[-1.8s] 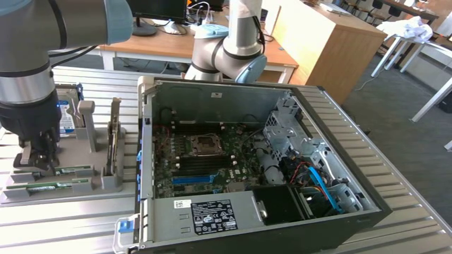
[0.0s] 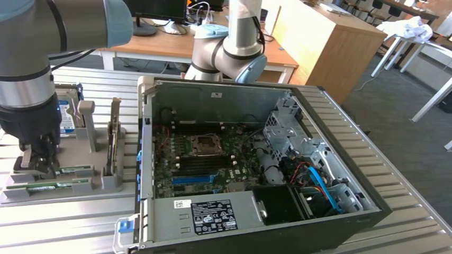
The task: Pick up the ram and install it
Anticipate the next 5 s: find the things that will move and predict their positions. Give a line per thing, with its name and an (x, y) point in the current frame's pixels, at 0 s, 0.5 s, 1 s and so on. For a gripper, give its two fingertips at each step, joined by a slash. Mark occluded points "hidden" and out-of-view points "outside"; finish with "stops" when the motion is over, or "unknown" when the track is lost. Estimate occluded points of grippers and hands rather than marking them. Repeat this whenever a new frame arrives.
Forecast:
gripper: (52, 170)/(49, 178) (53, 172)/(50, 180) (53, 173)/(50, 181) (54, 174)/(51, 182) (54, 175)/(51, 183) (55, 176)/(52, 185) (55, 177)/(52, 186) stops

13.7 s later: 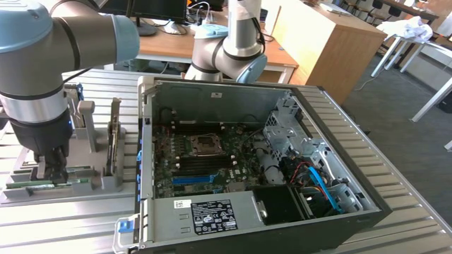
green RAM stick: (47, 186) (47, 184) (46, 182) (46, 179) (44, 177) (42, 174) (41, 171) (39, 167) (38, 164) (37, 160) (36, 156)
gripper: (61, 182)/(61, 182) (60, 180)/(60, 181) (60, 178)/(59, 179) (59, 176)/(58, 177) (58, 173)/(57, 174) (57, 170)/(56, 171) (55, 166)/(55, 167) (54, 163)/(54, 163) (53, 159)/(53, 160) (52, 156)/(51, 156) (50, 152)/(50, 152)

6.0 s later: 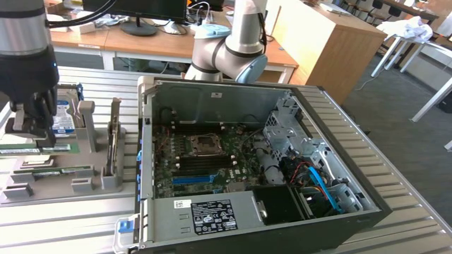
green RAM stick: (33, 148) (32, 144) (30, 139) (28, 133) (26, 127) (24, 122) (22, 117) (21, 113) (19, 109) stops
gripper: (48, 145)/(48, 145) (46, 140)/(46, 141) (45, 136)/(45, 137) (42, 128)/(42, 128) (40, 123)/(40, 123) (38, 116)/(38, 117) (36, 112)/(36, 112) (35, 107)/(34, 108) (33, 103)/(33, 104) stops

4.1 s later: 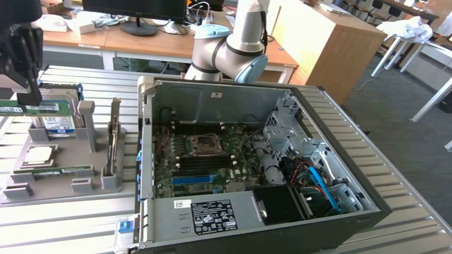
green RAM stick: (19, 108) (19, 108) (20, 108) (20, 108) (25, 108) (30, 108) (35, 108) (40, 108) (45, 108) (50, 108) (55, 108)
gripper: (33, 103)/(33, 103) (33, 102)/(33, 102) (33, 102)/(32, 102) (33, 102)/(33, 102) (37, 102)/(36, 102) (43, 102)/(43, 102) (50, 102)/(50, 103) (56, 102)/(56, 103) (62, 103)/(61, 103) (67, 103)/(67, 103) (74, 103)/(73, 103)

